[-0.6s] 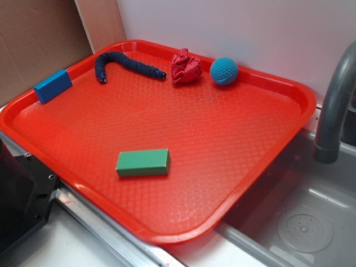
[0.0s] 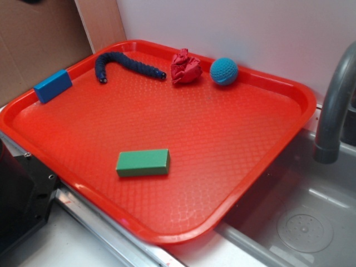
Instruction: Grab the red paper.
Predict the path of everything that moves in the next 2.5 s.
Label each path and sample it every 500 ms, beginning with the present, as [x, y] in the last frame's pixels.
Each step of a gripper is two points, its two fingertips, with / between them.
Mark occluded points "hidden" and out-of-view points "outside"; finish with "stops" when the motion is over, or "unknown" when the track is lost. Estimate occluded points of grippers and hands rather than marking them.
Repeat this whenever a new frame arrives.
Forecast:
crumpled red paper: [185, 68] [185, 68] [186, 67] [186, 66] [180, 66] [148, 75]
dark blue rope: [126, 64] [126, 64] [126, 64] [126, 64] [126, 65] [116, 67]
robot's right gripper: outside/[45, 8] [107, 33]/[131, 47] [155, 60]/[176, 76] [171, 60]/[190, 78] [163, 64]/[177, 77] [127, 71]/[142, 84]

